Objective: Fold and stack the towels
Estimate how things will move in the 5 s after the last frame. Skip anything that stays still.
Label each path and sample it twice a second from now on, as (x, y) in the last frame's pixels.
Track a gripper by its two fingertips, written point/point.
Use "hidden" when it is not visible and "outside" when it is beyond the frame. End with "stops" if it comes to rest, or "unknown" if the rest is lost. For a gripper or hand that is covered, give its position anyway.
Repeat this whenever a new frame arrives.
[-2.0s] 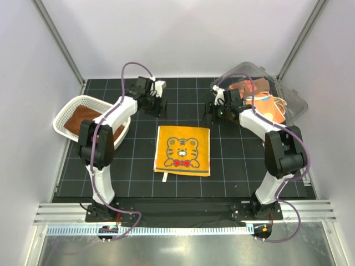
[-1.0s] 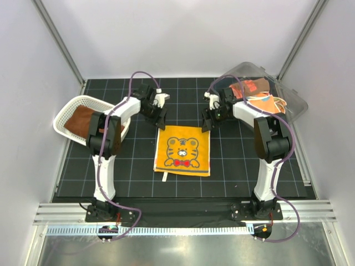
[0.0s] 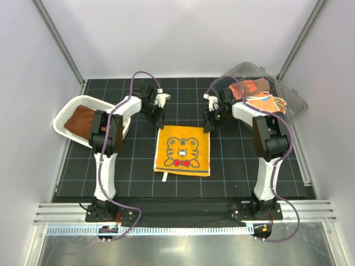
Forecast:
yellow tiger towel: (183, 151) (183, 145) (184, 122) (183, 120) (182, 131) (181, 139) (181, 145) (181, 149) stops
robot's left gripper: (162, 127)/(164, 128) (161, 126)/(161, 126) (154, 102)/(154, 102) (160, 121)/(160, 121) (158, 116)/(158, 116) (156, 124)/(156, 124) (156, 137)/(156, 137) (156, 145)/(156, 145) (155, 152)/(157, 152) (156, 142)/(161, 142) (158, 154)/(164, 153)
robot's right gripper: (204, 132)/(209, 130) (206, 127)/(206, 127) (213, 105)/(213, 105) (215, 118)/(215, 117) (203, 124)/(203, 124) (204, 121)/(205, 121) (205, 132)/(206, 132) (207, 145)/(207, 145) (207, 151)/(211, 150) (205, 152)/(212, 152) (202, 160)/(208, 161)

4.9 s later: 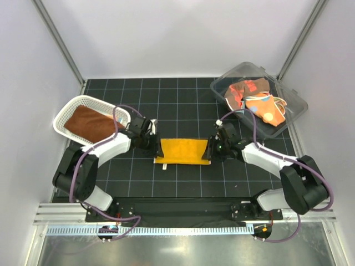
yellow tiger towel: (183, 151) (181, 151) (181, 151) (181, 151) (181, 151) (159, 143) (126, 135) (115, 130) (104, 126) (100, 124) (98, 124)
robot's left gripper: (157, 156)/(163, 155) (161, 141)/(168, 141) (155, 130)/(168, 129) (149, 152)/(161, 151) (155, 150)/(160, 150) (146, 136)/(146, 136) (101, 122)/(101, 122) (89, 118)/(89, 118) (81, 115)/(81, 116) (75, 115)/(80, 116) (78, 97)/(93, 96)
robot's right gripper: (202, 158)/(208, 159) (201, 159)/(207, 160) (203, 159)/(210, 160) (203, 149)/(210, 149) (204, 149)/(212, 149) (204, 149)/(212, 149) (200, 149)/(216, 148) (197, 144)/(212, 143) (196, 146)/(212, 144) (196, 148)/(211, 146) (196, 142)/(213, 141)

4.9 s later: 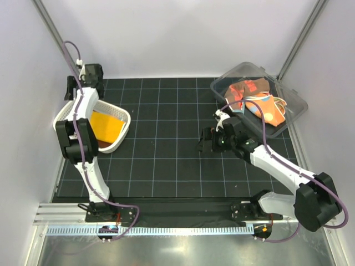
brown and red bear towel: (246, 93) (245, 94) (245, 94) (245, 95) (220, 125) (204, 154) (197, 166) stops
robot's left gripper: (67, 99)/(81, 100) (129, 110)/(149, 110) (144, 123)/(162, 123) (143, 115)/(160, 116) (140, 117)/(157, 117) (135, 129)/(153, 127) (159, 138)/(172, 136) (169, 138)/(180, 138) (168, 137)/(178, 138) (170, 135)/(179, 135) (166, 136)/(177, 137)
robot's right gripper: (197, 148)/(212, 146) (220, 91)/(239, 97) (234, 95)/(248, 102) (247, 77)/(249, 77) (222, 100)/(223, 101) (195, 182)/(205, 180) (210, 131)/(222, 133) (211, 133)/(220, 134) (212, 132)/(221, 132) (210, 133)/(217, 134) (213, 136)/(216, 136)

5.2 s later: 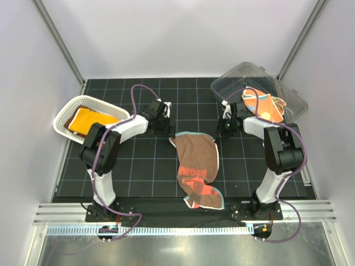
brown and red bear towel: (197, 166) (197, 166) (196, 166) (193, 164) (192, 163) (192, 163) (192, 163) (191, 163) (192, 164) (191, 164) (187, 164)
robot's left gripper: (165, 136)/(175, 137) (173, 138)/(173, 138) (168, 139)/(168, 139) (164, 134)/(164, 134) (163, 132)/(163, 132) (163, 132)/(163, 132) (167, 129)/(167, 129) (161, 137)/(162, 137) (171, 130)/(171, 130) (169, 126)/(169, 126) (157, 123)/(158, 123)
robot's right gripper: (214, 138)/(215, 138) (211, 132)/(211, 132) (209, 133)/(214, 133) (202, 130)/(212, 129) (198, 129)/(207, 127) (201, 134)/(203, 134) (202, 122)/(202, 122) (196, 131)/(203, 131) (185, 125)/(193, 118) (183, 133)/(183, 125) (191, 137)/(191, 134)

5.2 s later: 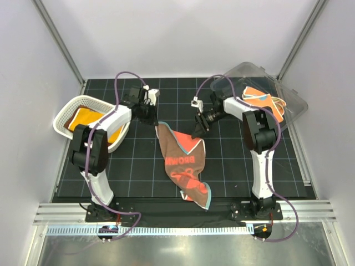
brown and red bear towel: (185, 163) (185, 163) (185, 163) (185, 163) (185, 163) (186, 159) (186, 146) (193, 142) (176, 132) (174, 130) (173, 130)
robot's left gripper: (158, 124)/(158, 124) (161, 124)/(161, 124) (163, 126)/(163, 125) (163, 125)/(164, 125) (164, 125)/(164, 125) (164, 121)/(164, 121) (158, 109)/(158, 109) (153, 112)/(153, 112) (147, 76)/(147, 76) (154, 73)/(154, 73) (150, 100)/(150, 100)
robot's right gripper: (192, 138)/(194, 136) (182, 136)/(187, 132) (181, 146)/(185, 142) (182, 151)/(186, 146) (186, 148)/(186, 148) (198, 135)/(198, 135) (211, 118)/(211, 118) (225, 125)/(225, 125) (208, 75)/(208, 75) (198, 76)/(198, 76) (192, 103)/(192, 103)

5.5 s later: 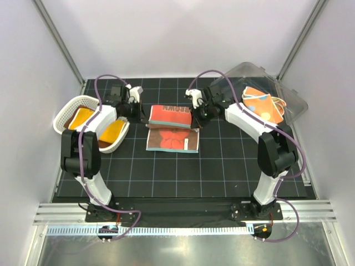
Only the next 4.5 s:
brown and red bear towel: (172, 129) (173, 130) (173, 130) (173, 131) (174, 132) (175, 132) (175, 130) (176, 134) (177, 143) (177, 146)
robot's left gripper: (148, 122)/(148, 122) (148, 126)/(148, 126) (147, 135)/(147, 135) (146, 140)/(148, 140) (136, 134)/(145, 134) (151, 114)/(157, 114) (154, 114)/(159, 114) (153, 117)/(159, 117) (152, 133)/(160, 132) (161, 105)/(168, 108)
robot's right gripper: (192, 127)/(193, 126) (194, 128)/(194, 128) (193, 142)/(193, 142) (193, 147)/(194, 146) (195, 148)/(200, 146) (191, 122)/(193, 121) (195, 113)/(197, 113) (196, 117)/(198, 116) (201, 134)/(205, 133) (200, 126)/(209, 123)

